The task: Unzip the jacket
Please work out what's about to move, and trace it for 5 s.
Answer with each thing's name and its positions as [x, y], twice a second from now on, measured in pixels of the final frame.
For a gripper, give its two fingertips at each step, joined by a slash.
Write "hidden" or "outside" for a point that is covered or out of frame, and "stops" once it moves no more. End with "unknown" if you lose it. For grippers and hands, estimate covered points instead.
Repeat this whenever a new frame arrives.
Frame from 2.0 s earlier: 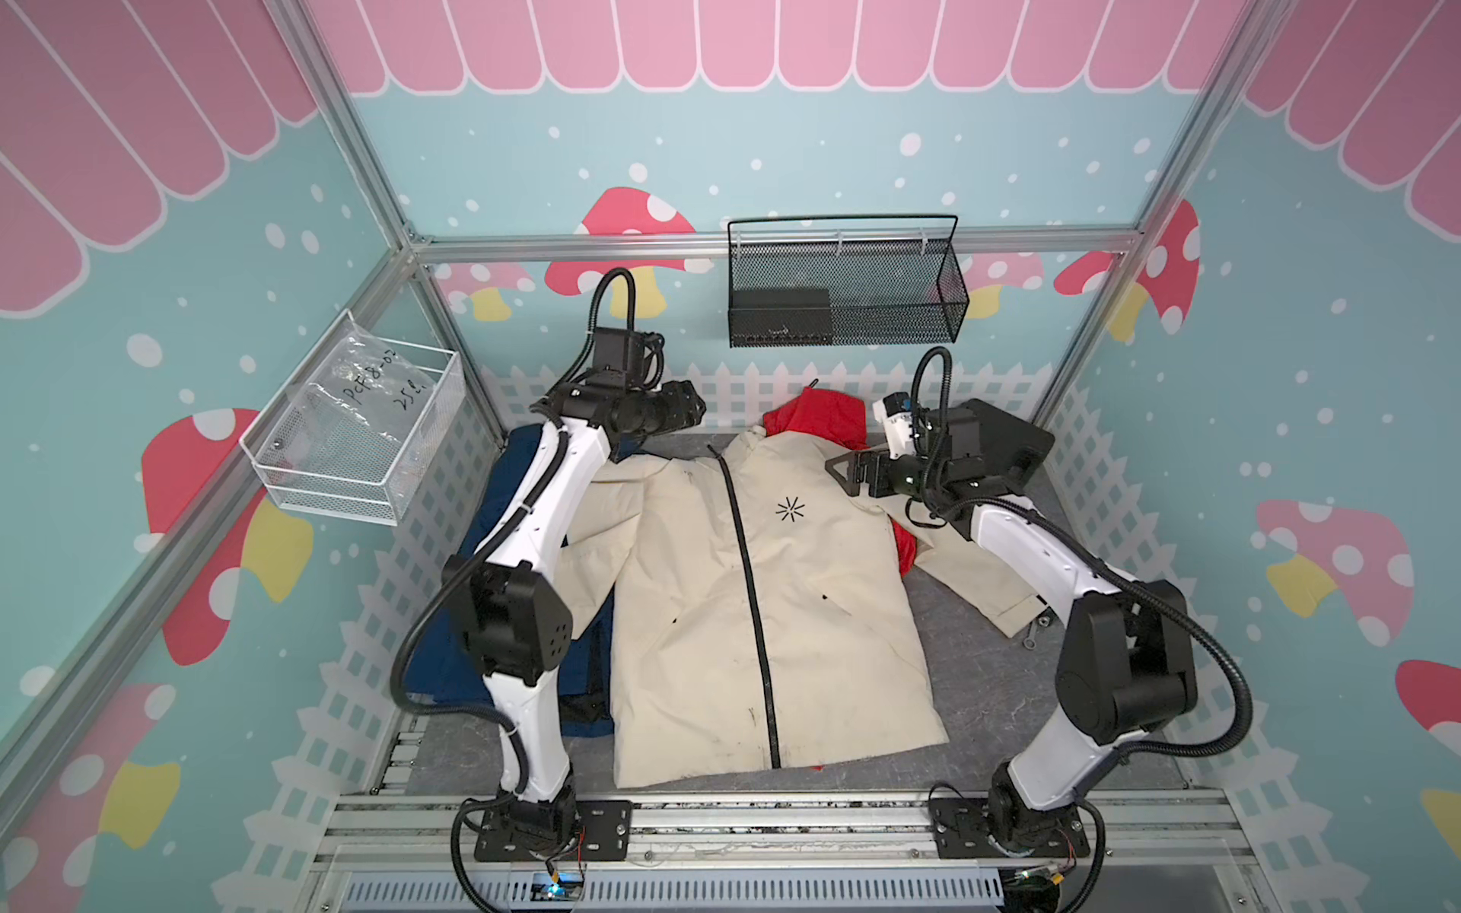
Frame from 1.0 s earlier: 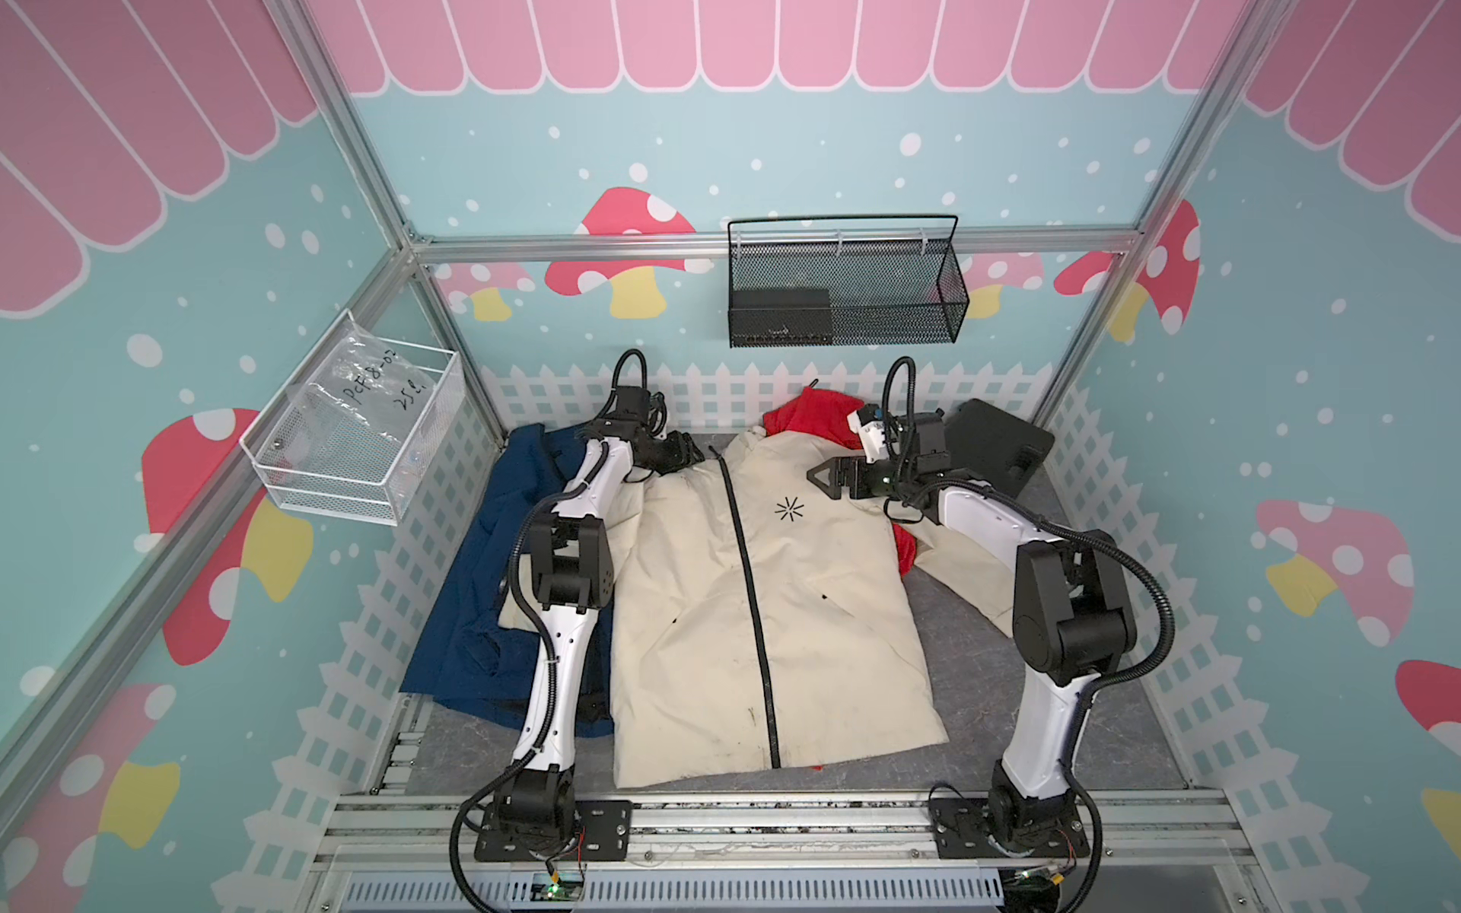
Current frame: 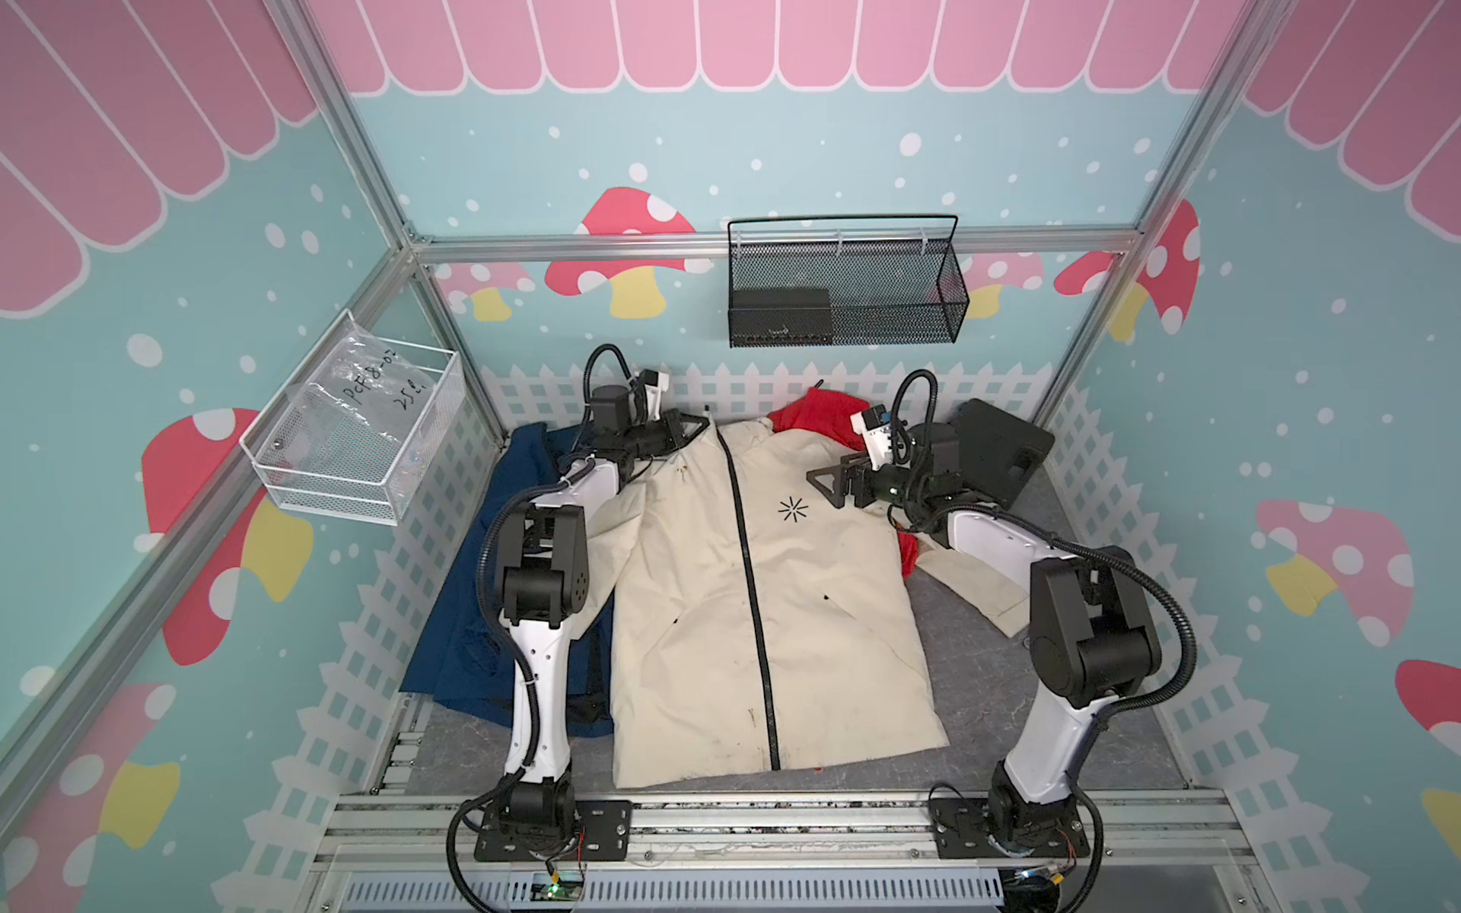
robot's left gripper: [708, 423]/[708, 423] [716, 403]/[716, 403] [737, 438]/[738, 439] [742, 467]/[743, 468] [740, 468]/[740, 469] [739, 469]/[740, 470] [735, 466]/[735, 466] [681, 429]/[713, 444] [704, 381]/[736, 407] [736, 406]/[748, 418] [747, 404]/[748, 405]
robot's right gripper: [808, 474]/[840, 461] [811, 475]/[831, 455] [818, 477]/[836, 464] [804, 485]/[819, 461] [758, 479]/[767, 464] [740, 466]/[749, 455] [740, 460]/[741, 459] [772, 411]/[774, 410] stops

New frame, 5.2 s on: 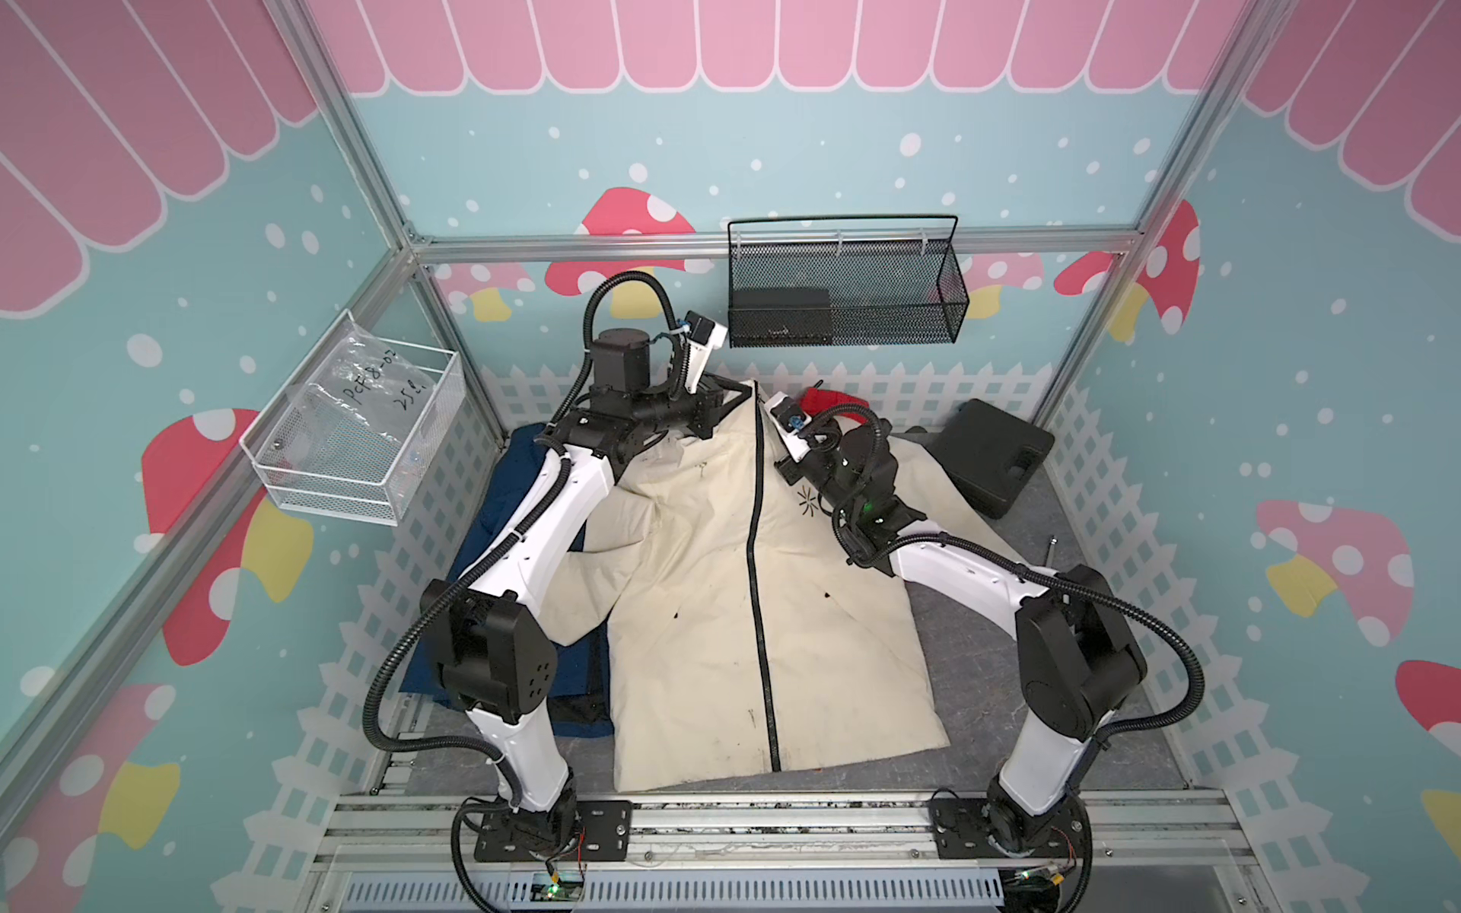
beige jacket: [765, 589] [765, 589] [765, 585] [764, 578] [762, 568] [760, 556] [758, 547] stops
robot's left gripper: [748, 390]/[749, 391] [742, 379]/[743, 380] [737, 359]/[738, 359] [725, 349]/[725, 349] [724, 336]/[725, 336] [721, 312]/[721, 313] [720, 302]/[721, 302] [718, 286]/[719, 286] stops
robot's right gripper: [770, 411]/[772, 410] [772, 424]/[773, 423] [771, 443]/[772, 442] [767, 468]/[769, 466] [767, 487]/[768, 486] [763, 514]/[764, 512] [766, 528]/[767, 526] [768, 540]/[769, 539] [777, 564]/[778, 562] [785, 595]/[785, 593] [794, 622]/[794, 620]

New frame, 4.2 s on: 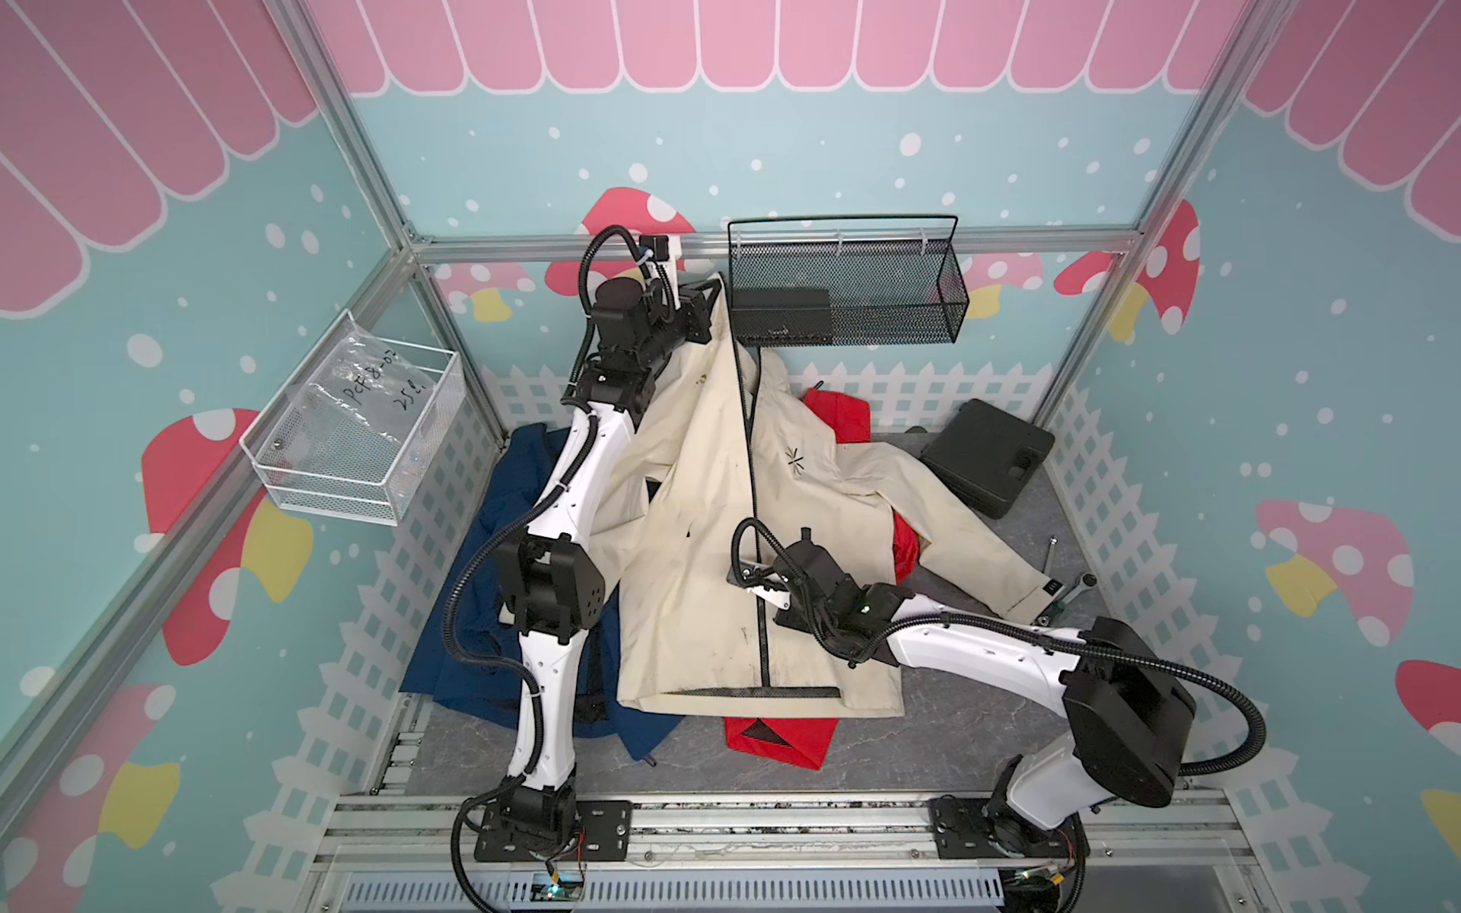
robot's left gripper: [715, 282]/[716, 282] [714, 280]/[715, 280] [712, 279]/[712, 280] [702, 277]/[703, 277] [684, 279]/[685, 279] [644, 337]/[679, 335] [629, 502]/[658, 489] [614, 570]/[649, 557] [632, 581]/[663, 568] [654, 576]/[657, 574] [680, 457]/[680, 457]
robot's right gripper: [781, 577]/[782, 576] [788, 605]/[789, 603] [795, 635]/[795, 633] [802, 668]/[802, 666] [803, 692]/[803, 690] [779, 651]/[801, 594] [841, 511]/[876, 498] [878, 518]/[911, 515] [869, 546]/[895, 545] [874, 567]/[876, 567] [842, 477]/[843, 476]

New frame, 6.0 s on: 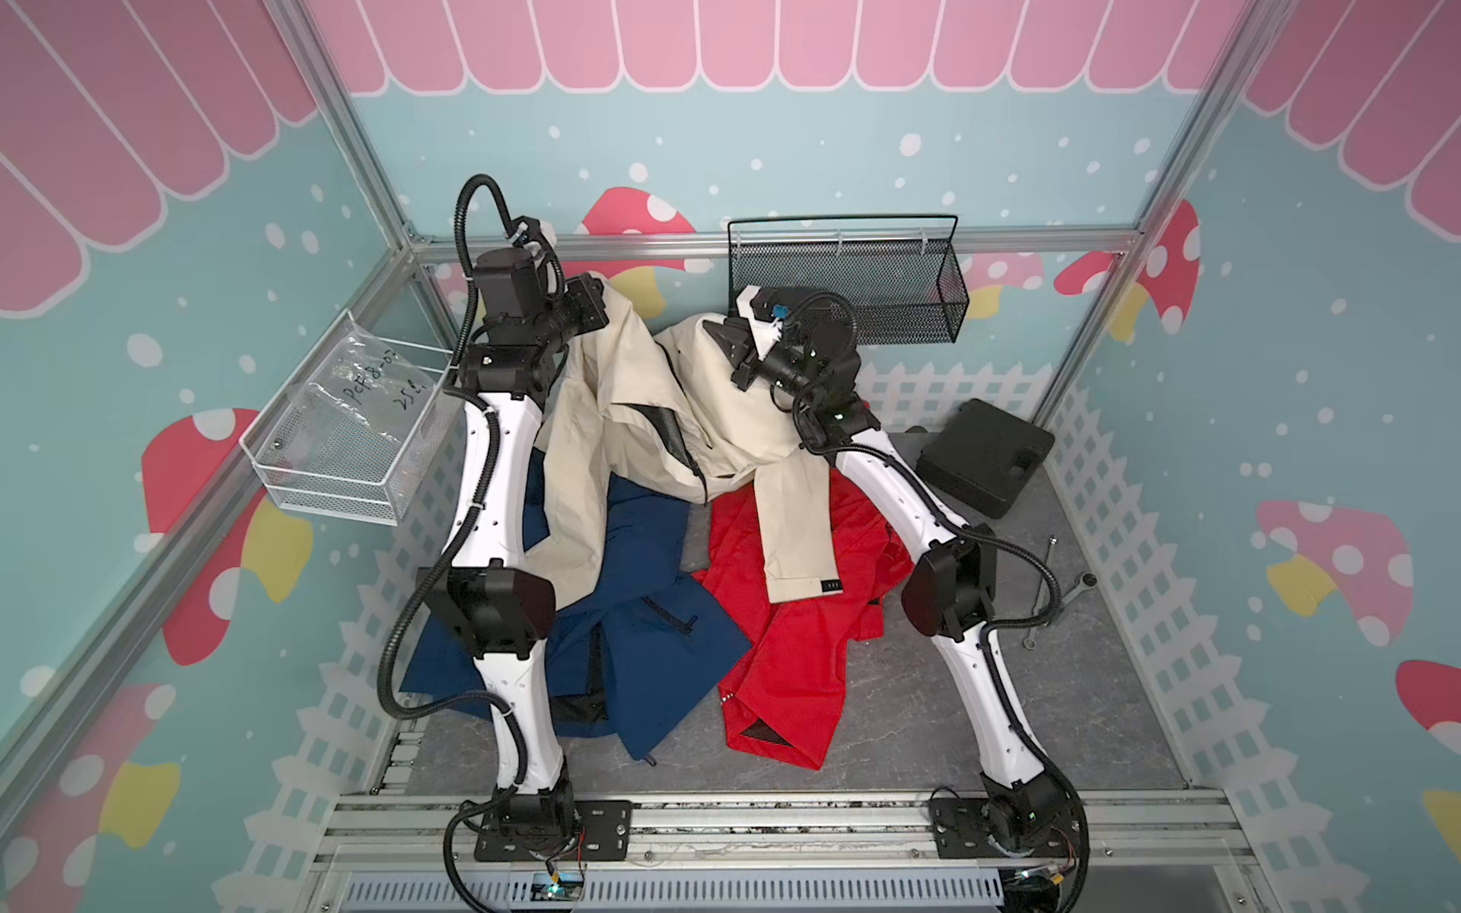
beige jacket: [680, 425] [680, 458] [678, 468] [678, 468] [678, 468] [678, 468] [678, 468] [676, 463] [661, 464] stops
robot's left gripper: [597, 284]/[599, 283] [547, 377]/[596, 354] [632, 498]/[674, 483] [679, 536]/[721, 526] [738, 560]/[769, 552] [750, 565]/[777, 556] [761, 567]/[779, 558] [780, 521]/[781, 521] [723, 365]/[723, 364] [660, 431]/[698, 409] [683, 477]/[721, 461]
robot's right gripper: [704, 321]/[708, 316] [760, 401]/[798, 370] [849, 508]/[891, 501] [868, 542]/[910, 546] [876, 562]/[913, 569] [871, 565]/[902, 572] [863, 573]/[893, 581] [865, 582]/[895, 593] [862, 589]/[891, 601] [855, 585]/[873, 593] [855, 569]/[856, 570]

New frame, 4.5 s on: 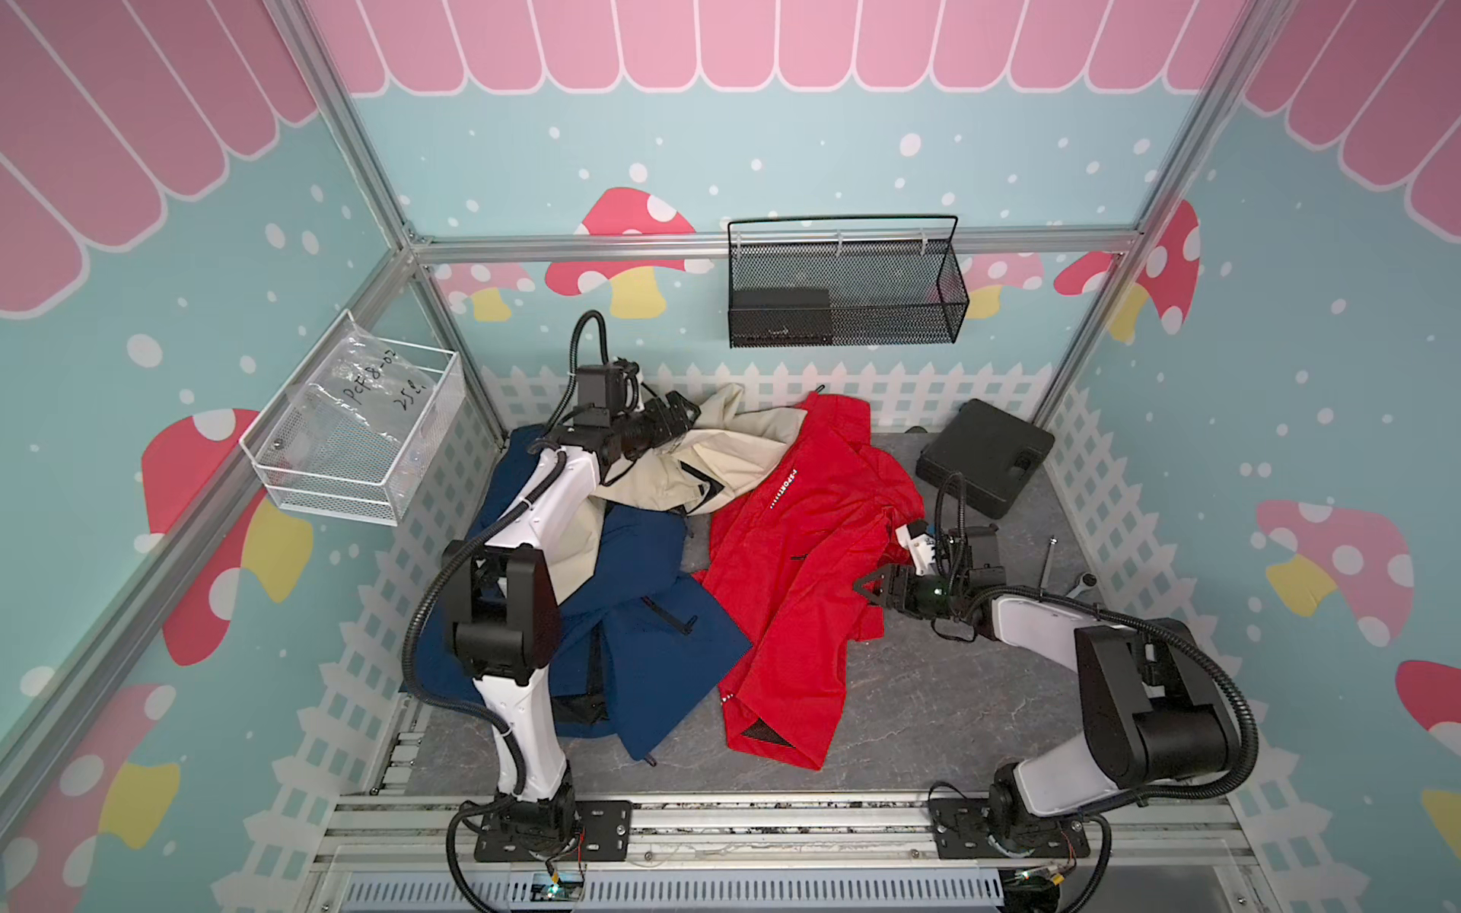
red jacket: [806, 568] [823, 571] [841, 573] [854, 573] [855, 573] [841, 566] [821, 557] stops
robot's left gripper: [660, 431]/[698, 409] [683, 477]/[721, 461] [684, 480]/[728, 470] [723, 534]/[762, 529] [758, 561]/[786, 555] [779, 496]/[780, 496] [727, 453]/[727, 453] [636, 402]/[653, 396] [682, 470]/[713, 465] [723, 549]/[749, 545] [757, 531]/[760, 530]
robot's right gripper: [855, 585]/[873, 593] [855, 569]/[856, 570] [930, 510]/[931, 510] [928, 510]/[929, 511] [927, 512]/[928, 512] [927, 517]/[928, 518] [927, 523]/[928, 523] [931, 523]/[932, 523] [933, 508]/[959, 516] [930, 523]/[957, 532] [927, 524]/[953, 533]

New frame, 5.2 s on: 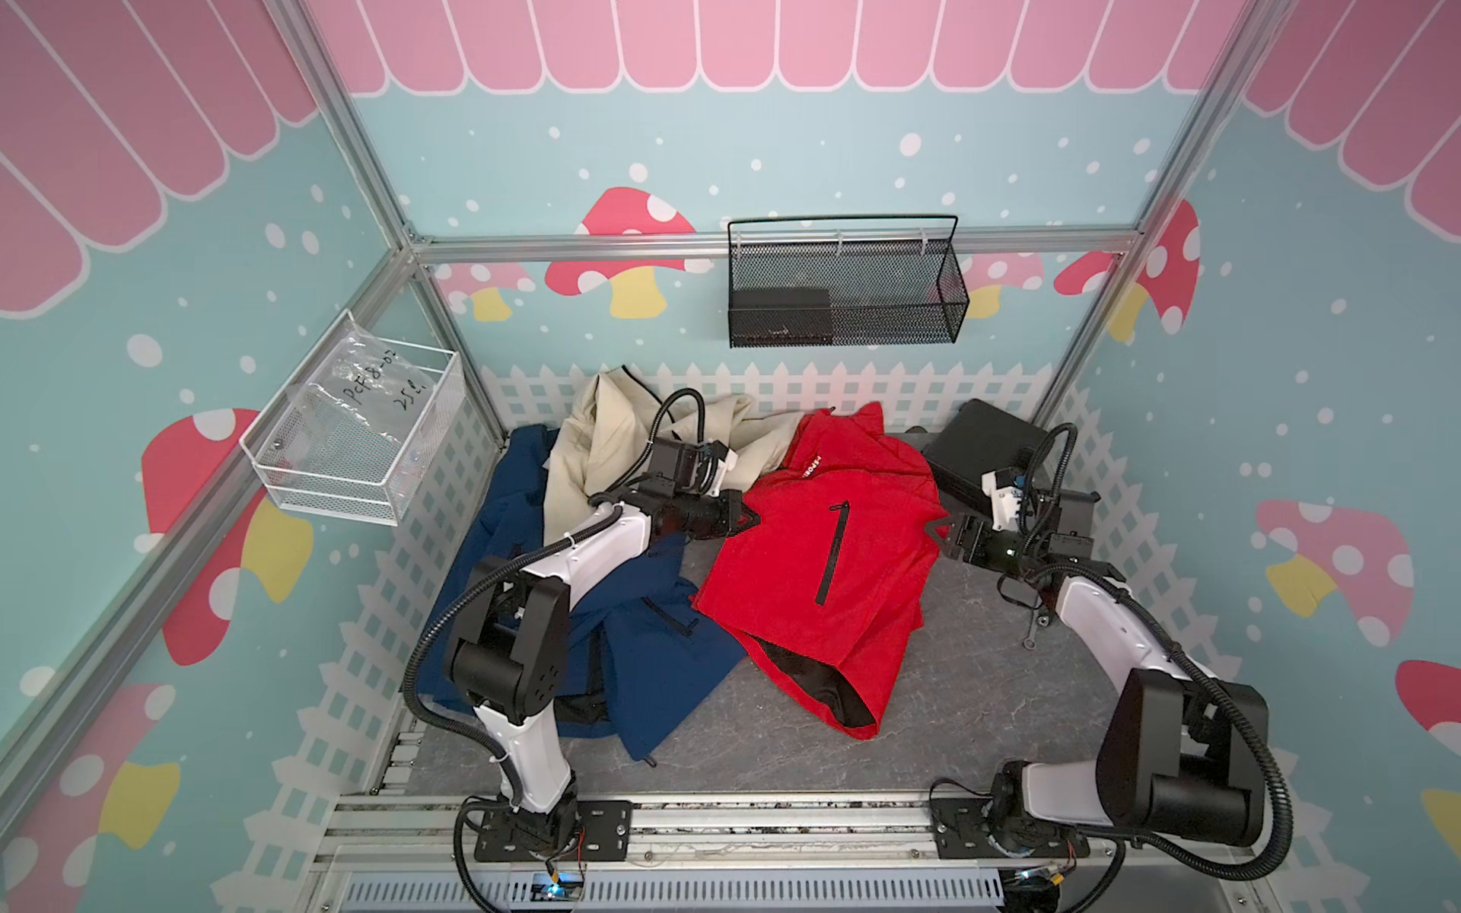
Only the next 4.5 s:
red jacket: [826, 561] [826, 561] [826, 561] [810, 557] [793, 552] [776, 548] [774, 550] [774, 550] [774, 550] [789, 563]
robot's left gripper: [758, 521]/[758, 520] [722, 520]/[746, 516] [751, 535]/[760, 534] [718, 470]/[719, 470] [706, 481]/[707, 480] [706, 480]/[707, 480] [697, 484]/[698, 483] [696, 486]/[697, 485] [694, 486]/[695, 485] [693, 494]/[713, 485]
robot's right gripper: [927, 526]/[953, 535] [926, 527]/[953, 536] [924, 530]/[950, 539] [925, 533]/[954, 543] [882, 552]/[899, 554] [841, 582]/[852, 583] [796, 618]/[806, 631] [753, 629]/[761, 645] [735, 616]/[745, 637] [789, 561]/[790, 562]

